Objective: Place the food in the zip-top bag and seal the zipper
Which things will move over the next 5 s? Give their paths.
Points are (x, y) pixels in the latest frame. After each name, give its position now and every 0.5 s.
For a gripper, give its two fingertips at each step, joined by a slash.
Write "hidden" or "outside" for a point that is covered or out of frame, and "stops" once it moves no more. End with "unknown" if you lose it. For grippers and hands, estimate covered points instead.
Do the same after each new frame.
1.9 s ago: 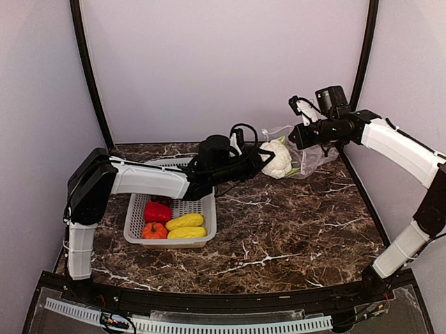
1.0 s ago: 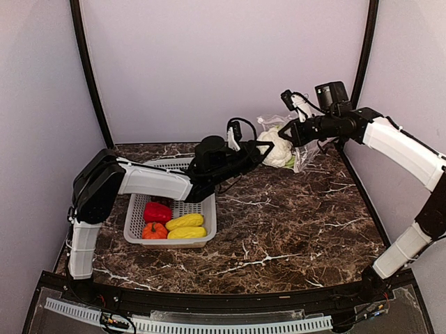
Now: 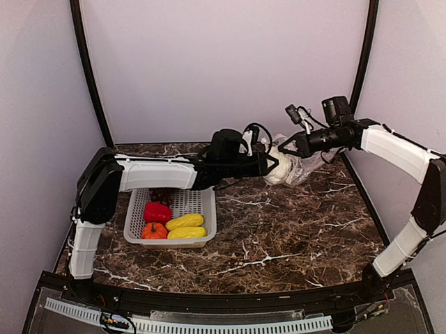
clear zip-top bag: (298, 159) (292, 150) (284, 150) (282, 152) (282, 154) (282, 152) (284, 149) (288, 144) (289, 146) (288, 153) (288, 160)
white cauliflower: (277, 166) (280, 158) (285, 161) (285, 163) (286, 164) (286, 162) (287, 158) (289, 152) (284, 165) (284, 176) (285, 186)
robot's left gripper: (270, 164)/(277, 163) (258, 132)/(280, 129) (240, 137)/(258, 136) (258, 178)/(273, 179) (271, 180)/(285, 178) (273, 182)/(278, 181) (279, 175)/(280, 175) (279, 135)/(279, 135) (282, 154)/(282, 154) (259, 162)/(279, 160) (203, 151)/(225, 169)
robot's right gripper: (279, 149)/(279, 149) (280, 131)/(280, 131) (286, 130)/(286, 130) (285, 132)/(285, 132) (285, 134)/(285, 134) (286, 135)/(286, 135) (288, 135)/(288, 135) (299, 120)/(299, 120) (301, 114)/(301, 114) (303, 119)/(304, 119) (299, 123)/(299, 123)

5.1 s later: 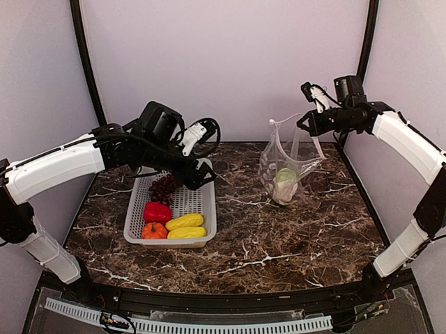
clear zip-top bag: (288, 161) (289, 165) (289, 168) (289, 168) (289, 168) (286, 167) (287, 168) (288, 170) (287, 170) (287, 170) (295, 157)
white cauliflower: (285, 186) (283, 187) (275, 186) (275, 187) (275, 187) (275, 187) (276, 189) (277, 191) (276, 191) (275, 191) (279, 177)
yellow corn cob: (185, 222) (185, 222) (185, 222) (183, 219) (184, 207) (213, 133) (257, 126) (299, 122) (292, 151) (283, 182) (286, 179)
robot's left gripper: (196, 160)/(215, 178) (178, 195)/(189, 213) (181, 206)/(192, 223) (180, 213)/(189, 227) (182, 207)/(189, 216) (209, 133)/(218, 140) (282, 121)/(292, 127) (293, 119)/(305, 125) (281, 124)/(298, 130) (282, 129)/(306, 142) (262, 126)/(287, 147)
robot's right gripper: (298, 124)/(298, 124) (300, 128)/(301, 128) (298, 133)/(298, 133) (297, 133)/(297, 133) (297, 133)/(297, 133) (288, 131)/(289, 131) (289, 127)/(289, 127) (289, 128)/(289, 128) (289, 128)/(289, 128) (288, 128)/(288, 128) (298, 119)/(298, 119)

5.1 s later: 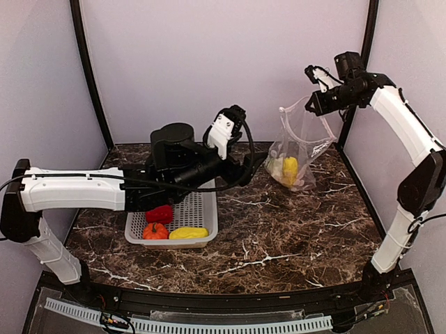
clear zip-top bag: (299, 149) (300, 168) (298, 173) (297, 175) (297, 175) (297, 175) (297, 175) (296, 176) (283, 178) (280, 181) (277, 180)
white cauliflower: (282, 169) (302, 174) (300, 176) (298, 177) (298, 178) (298, 178) (298, 178) (297, 179) (284, 187) (276, 192) (268, 200)
yellow corn cob: (290, 171) (299, 185) (297, 190) (296, 193) (295, 193) (295, 193) (295, 193) (294, 193) (279, 200) (273, 203) (265, 207)
yellow corn cob: (188, 234) (188, 234) (188, 234) (188, 238) (186, 242) (183, 245) (182, 243) (189, 216) (220, 162) (272, 156) (278, 156)
white perforated basket: (173, 202) (173, 202) (173, 202) (172, 206) (171, 209) stops
small orange pumpkin: (155, 232) (155, 232) (155, 232) (154, 236) (152, 238) stops
robot's left gripper: (243, 136)/(267, 155) (199, 187)/(218, 214) (184, 209)/(196, 235) (181, 217)/(189, 240) (183, 224)/(189, 248) (189, 238)/(191, 255) (188, 240)/(189, 251) (194, 208)/(197, 220) (219, 149)/(226, 162) (266, 141)/(275, 157) (273, 149)/(283, 163)
robot's right gripper: (306, 108)/(307, 108) (287, 145)/(287, 145) (284, 153)/(284, 152) (285, 154)/(285, 154) (284, 155)/(284, 155) (284, 155)/(284, 155) (284, 155)/(284, 155) (284, 155)/(284, 155) (272, 150)/(272, 150) (267, 149)/(268, 148) (267, 146)/(267, 146)

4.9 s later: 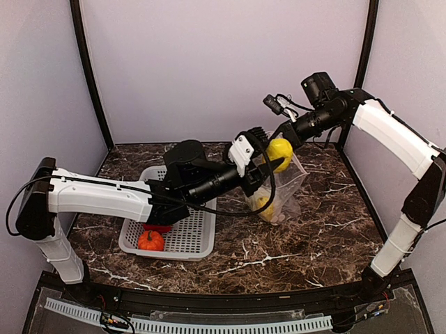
clear zip-top bag: (277, 180) (276, 180) (276, 180) (276, 180) (274, 186) (272, 191) (281, 174) (305, 154) (297, 169) (293, 175) (292, 177)
white cauliflower: (268, 200) (268, 200) (268, 200) (268, 200) (267, 203) (265, 205) (269, 194) (301, 160) (307, 172) (302, 179) (300, 181)
yellow corn cob: (266, 207) (265, 207) (265, 208) (266, 209) (264, 214) (262, 218) (276, 199) (306, 170) (296, 183) (291, 191) (289, 193)
yellow corn cob: (279, 155) (276, 161) (270, 176) (264, 191) (261, 198) (260, 201) (272, 181) (301, 160) (287, 170) (282, 178) (280, 180)
robot's left gripper: (272, 146)/(283, 160) (270, 155)/(280, 167) (267, 160)/(279, 176) (261, 143)/(280, 165) (236, 144)/(256, 151) (226, 157)/(245, 162) (209, 147)/(231, 154) (169, 152)/(194, 157) (152, 177)/(177, 182) (140, 189)/(168, 196) (165, 180)/(181, 189)
robot's right gripper: (267, 146)/(267, 146) (267, 146)/(267, 146) (267, 146)/(267, 146) (267, 146)/(267, 146) (268, 154)/(272, 150) (276, 165)/(280, 162) (286, 157)/(286, 157) (302, 128)/(302, 128) (292, 149)/(292, 149) (289, 159)/(289, 159) (287, 161)/(287, 160)

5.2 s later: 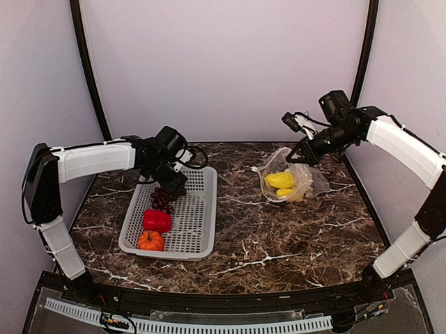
clear zip-top bag: (292, 177) (292, 176) (291, 176) (291, 176) (290, 176) (288, 176) (286, 178) (283, 180) (280, 182) (283, 180) (285, 178)
white cauliflower: (300, 181) (299, 181) (299, 181) (298, 181) (297, 182) (295, 185) (292, 190) (290, 197) (288, 204) (292, 199) (293, 196)
yellow corn cob: (289, 193) (288, 194) (288, 194) (288, 194) (287, 195) (284, 197) (279, 200) (273, 204) (268, 207) (279, 207) (282, 206)
yellow corn cob: (280, 180) (279, 181) (279, 181) (279, 181) (279, 181) (276, 180) (274, 184) (274, 190) (273, 197) (268, 185) (265, 181)
bunch of dark red grapes: (167, 196) (167, 196) (171, 193) (182, 180) (211, 164) (244, 141) (262, 146) (267, 155) (271, 165) (274, 180) (273, 183)
robot's left gripper: (170, 178)/(181, 188) (165, 186)/(173, 198) (170, 188)/(172, 191) (174, 163)/(176, 165) (208, 150)/(210, 152) (236, 121)/(237, 122) (271, 135)/(272, 137) (269, 144)/(271, 145) (256, 141)/(270, 150) (246, 131)/(264, 135) (247, 167)/(259, 165)
robot's right gripper: (287, 160)/(288, 160) (289, 158)/(289, 158) (289, 159)/(289, 159) (289, 157)/(289, 157) (289, 157)/(289, 157) (287, 152)/(287, 152) (283, 141)/(284, 141) (285, 142)/(285, 142) (286, 141)/(286, 141) (287, 144)/(287, 144) (283, 146)/(283, 145)

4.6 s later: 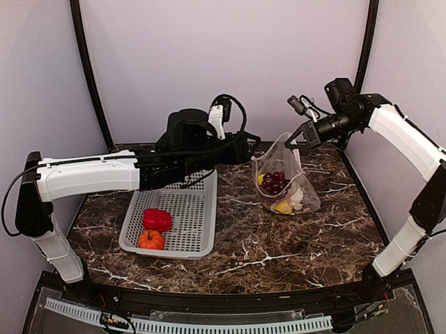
clear zip-top bag: (284, 180) (285, 177) (286, 173) (281, 152) (297, 176) (298, 184) stops
white cauliflower: (293, 197) (293, 196) (293, 195) (262, 165) (306, 191) (314, 197) (309, 197) stops
yellow corn cob: (282, 207) (282, 206) (283, 204) (265, 178) (297, 201) (304, 210) stops
yellow corn cob: (267, 182) (266, 181) (269, 181) (254, 157) (300, 172) (304, 178) (294, 179) stops
bunch of dark red grapes: (275, 184) (274, 182) (277, 176) (276, 165) (292, 186) (292, 194) stops
robot's left gripper: (243, 142)/(260, 141) (251, 172)/(259, 170) (258, 175)/(258, 175) (274, 138)/(274, 137) (268, 150)/(281, 149) (205, 147)/(232, 155) (144, 168)/(173, 181) (138, 200)/(165, 215) (136, 228)/(160, 241) (140, 237)/(164, 248) (145, 239)/(165, 249)
robot's right gripper: (286, 145)/(286, 145) (282, 146)/(282, 146) (284, 145)/(284, 145) (305, 120)/(305, 120) (300, 136)/(301, 136) (296, 145)/(296, 145) (295, 152)/(296, 152) stops

